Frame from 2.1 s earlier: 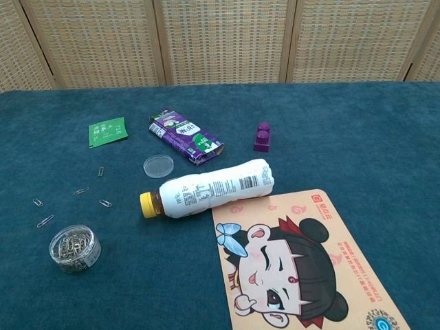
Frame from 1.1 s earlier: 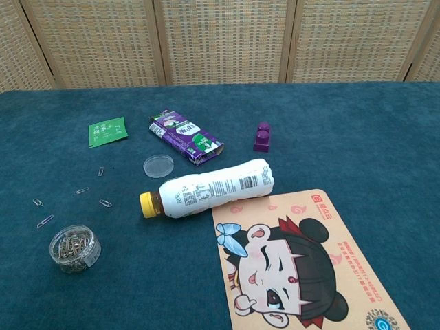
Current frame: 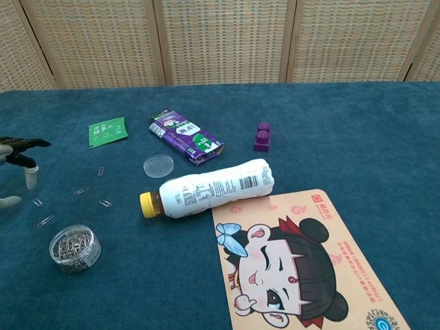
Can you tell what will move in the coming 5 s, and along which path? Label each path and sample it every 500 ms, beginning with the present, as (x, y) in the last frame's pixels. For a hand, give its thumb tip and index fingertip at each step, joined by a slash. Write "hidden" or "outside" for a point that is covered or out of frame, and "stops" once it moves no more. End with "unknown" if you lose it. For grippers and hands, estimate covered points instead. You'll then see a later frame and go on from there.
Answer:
silver paper clip: (38, 202) (38, 202) (33, 204) (28, 200) (37, 206) (53, 230) (67, 242) stops
robot hand: (20, 199)/(31, 188) (30, 208)/(39, 198) (33, 207)/(35, 202) (32, 202)/(28, 199) (41, 208)/(36, 205) (52, 232)/(53, 227) (38, 233)/(80, 184) (13, 220)/(45, 186) (26, 216)/(52, 191) (52, 186)/(71, 182) (64, 186)/(81, 185)

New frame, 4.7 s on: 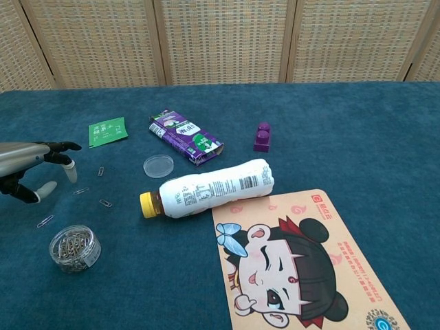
silver paper clip: (81, 191) (82, 191) (81, 194) (81, 194) (81, 194) (81, 194) (81, 194) (81, 194) (77, 189) (67, 180) (58, 224)
robot hand: (56, 183)/(74, 182) (69, 188)/(85, 188) (63, 186)/(83, 185) (63, 191)/(73, 177) (76, 194)/(83, 183) (79, 195)/(84, 188) (81, 197)/(85, 192) (82, 197)/(84, 193) (78, 191)/(80, 188) (68, 182)/(71, 180) (58, 228)/(62, 224)

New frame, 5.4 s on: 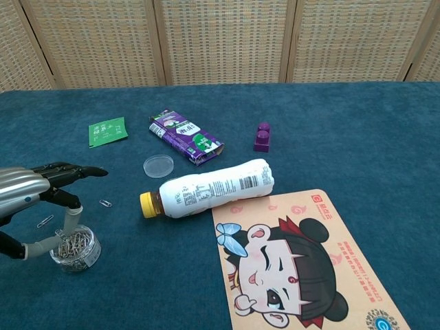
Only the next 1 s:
silver paper clip: (61, 234) (67, 240) (69, 243)
robot hand: (61, 239)/(67, 234) (55, 219)/(79, 196) outside

